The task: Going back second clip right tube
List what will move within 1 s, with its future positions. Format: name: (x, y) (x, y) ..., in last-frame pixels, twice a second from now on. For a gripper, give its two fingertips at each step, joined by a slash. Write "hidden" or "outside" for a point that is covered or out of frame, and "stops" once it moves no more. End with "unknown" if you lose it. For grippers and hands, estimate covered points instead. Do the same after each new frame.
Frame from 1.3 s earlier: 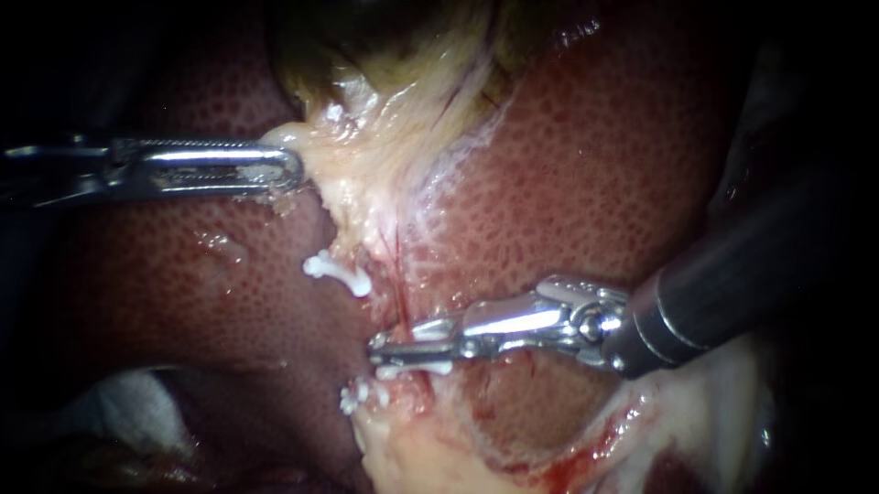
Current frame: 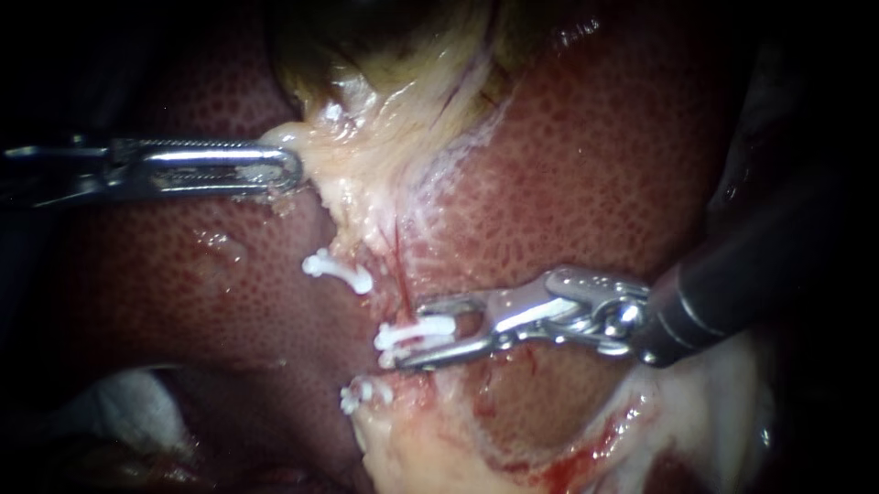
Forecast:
white surgical clip: (338, 270) (338, 270) (366, 275)
left gripper: (298, 161)/(301, 176) (298, 161)/(301, 176) (336, 185)/(337, 200)
right gripper: (416, 307)/(396, 365) (495, 273)/(498, 341) (519, 261)/(525, 332)

